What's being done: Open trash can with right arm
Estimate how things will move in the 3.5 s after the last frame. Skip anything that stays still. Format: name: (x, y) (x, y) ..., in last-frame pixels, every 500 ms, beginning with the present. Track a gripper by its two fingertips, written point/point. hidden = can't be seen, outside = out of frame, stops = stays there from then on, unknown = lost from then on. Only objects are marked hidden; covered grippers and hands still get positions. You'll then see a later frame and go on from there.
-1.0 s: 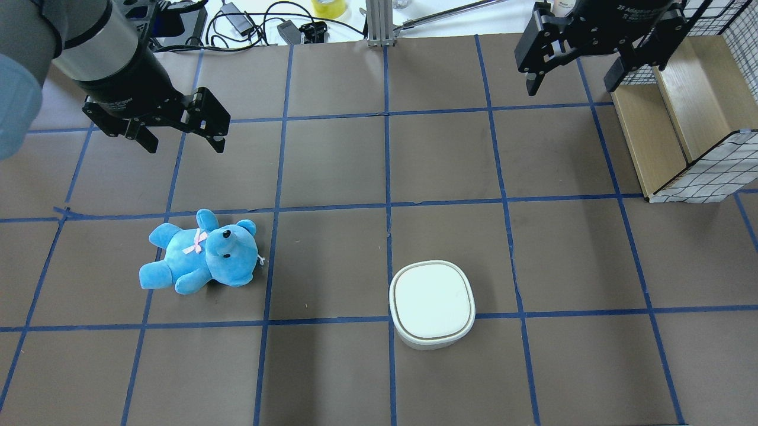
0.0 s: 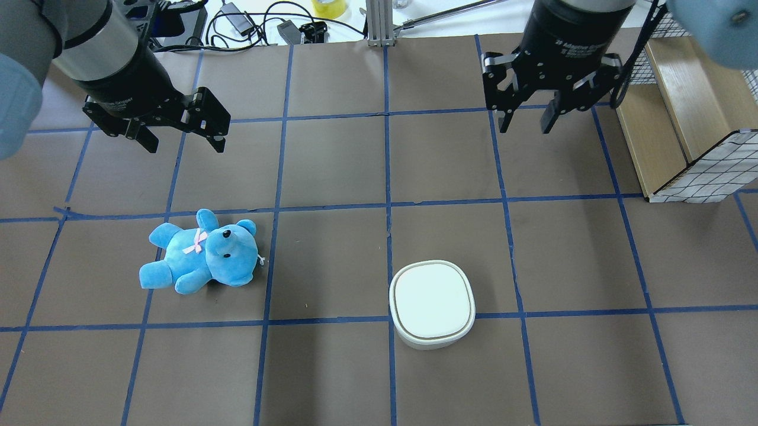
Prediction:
white trash can lid: (432, 301) (432, 301) (432, 301) (432, 302) (429, 300) (416, 295) stops
robot's right gripper: (501, 125)/(548, 126) (467, 212)/(467, 212) (458, 270)/(458, 270) (454, 292)/(454, 292) (441, 268)/(455, 268) (430, 188)/(493, 187) (471, 137)/(539, 137) (491, 121)/(560, 119)

